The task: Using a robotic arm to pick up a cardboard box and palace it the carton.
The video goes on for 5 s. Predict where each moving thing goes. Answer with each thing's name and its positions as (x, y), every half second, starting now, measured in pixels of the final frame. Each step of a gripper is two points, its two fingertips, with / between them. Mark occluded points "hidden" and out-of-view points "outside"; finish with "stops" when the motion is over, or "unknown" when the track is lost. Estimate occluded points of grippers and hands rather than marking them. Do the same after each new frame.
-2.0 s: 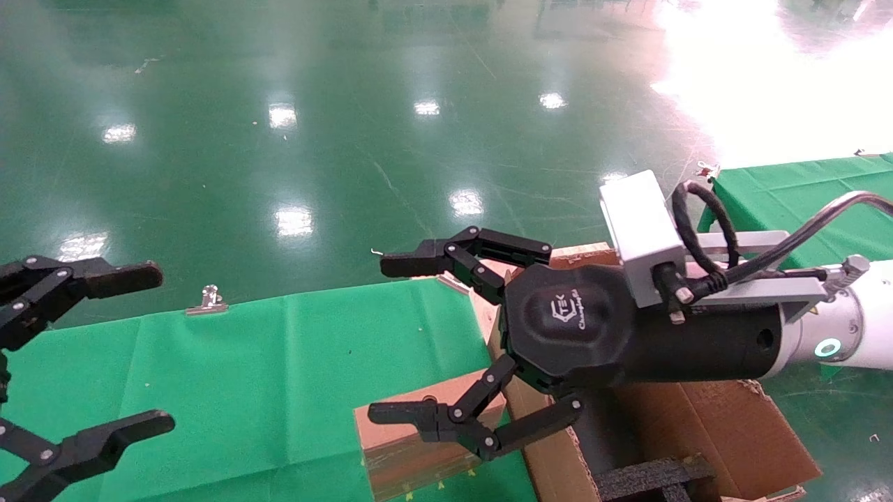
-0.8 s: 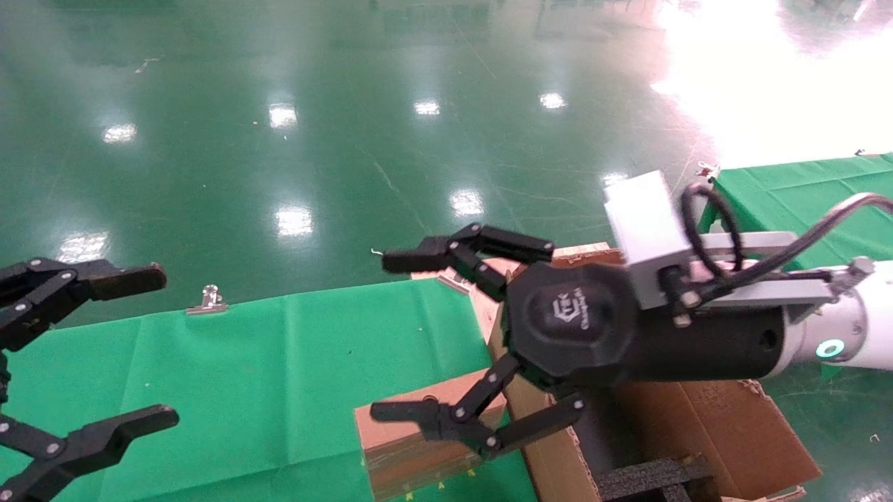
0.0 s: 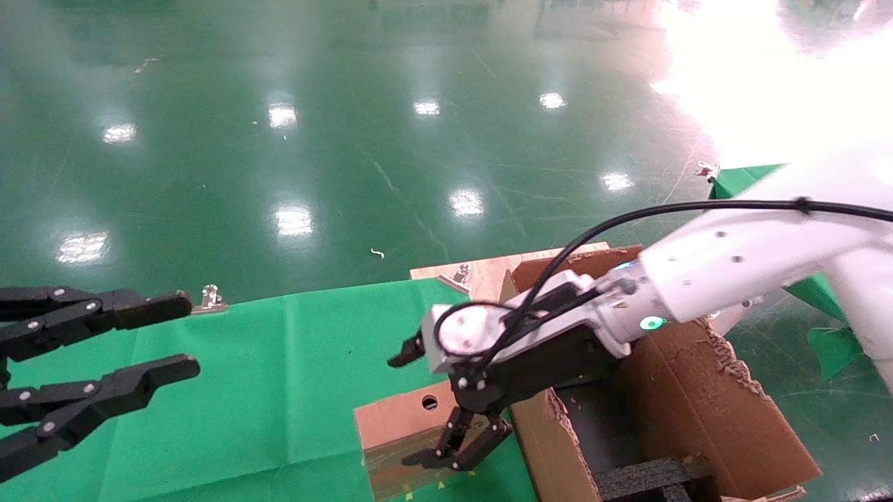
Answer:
small cardboard box: (430, 434) (430, 434) (430, 434) (431, 436) (434, 445) (419, 346) (440, 239) (514, 239) (644, 280) (669, 314) (667, 315)
robot's left gripper: (83, 393)/(76, 320) (90, 364)/(88, 342) (90, 358)/(89, 348) (89, 372)/(85, 335) (75, 409)/(67, 311) (59, 432)/(50, 299) stops
robot's right gripper: (407, 458)/(394, 379) (439, 462)/(415, 395) (446, 458)/(419, 395) (443, 457)/(419, 400) (434, 449)/(419, 413) (419, 368)/(410, 346) (431, 244)/(422, 221) (514, 225)/(507, 203) (641, 263)/(637, 241) (679, 296)/(676, 276) (677, 297)/(677, 278)

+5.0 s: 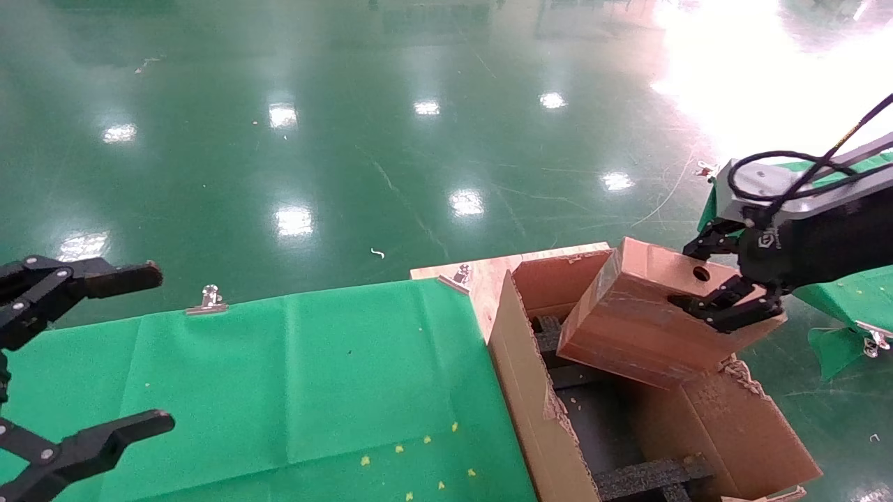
small cardboard box: (667, 315) (701, 351) (706, 359) (702, 364) (713, 369) (707, 367) (698, 365) (692, 373) (686, 380) (680, 387) (674, 392)
robot's right gripper: (677, 297)/(677, 278) (696, 318)/(706, 307) (700, 327)/(713, 321) (705, 330)/(717, 325) (714, 335)/(727, 330) (701, 338)/(714, 334) (691, 323)/(703, 319) (690, 323)/(702, 319) (687, 341)/(699, 337) (678, 365)/(689, 362) (670, 383)/(680, 380)

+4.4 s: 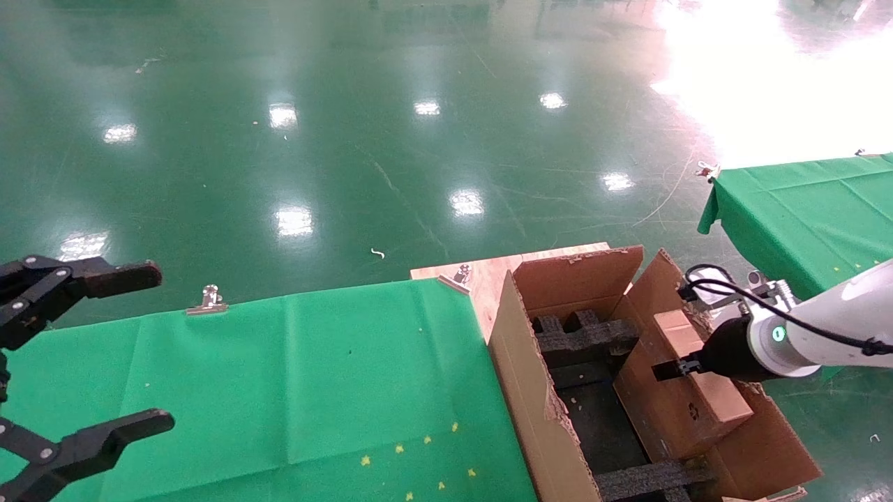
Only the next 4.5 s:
small cardboard box: (681, 386) (675, 391) (670, 396) (664, 400) (661, 397) (657, 395) (638, 409) stops
robot's right gripper: (680, 361)/(691, 357) (672, 380)/(683, 377) (660, 395)/(670, 392) (658, 397)/(668, 394) (657, 394)/(670, 391) (655, 387)/(682, 379) (610, 334)/(650, 323) (508, 267)/(552, 253) (476, 270)/(520, 254) (424, 306)/(463, 278)

